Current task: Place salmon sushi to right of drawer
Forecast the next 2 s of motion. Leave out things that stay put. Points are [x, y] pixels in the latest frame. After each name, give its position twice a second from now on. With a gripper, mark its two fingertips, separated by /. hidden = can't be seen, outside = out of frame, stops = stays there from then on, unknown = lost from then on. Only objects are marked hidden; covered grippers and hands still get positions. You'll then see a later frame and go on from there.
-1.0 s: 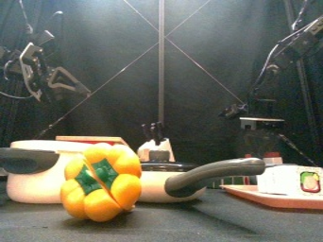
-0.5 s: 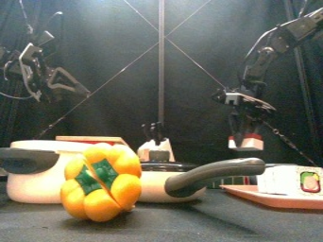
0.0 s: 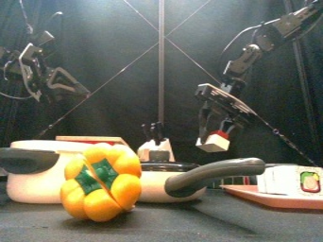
salmon sushi: [213, 141] [205, 154] [197, 167] hidden hidden
right gripper: [203, 144]/[218, 140] [196, 156]/[212, 154] [189, 168]/[206, 168] [180, 174]/[195, 175] [178, 177]/[193, 178]

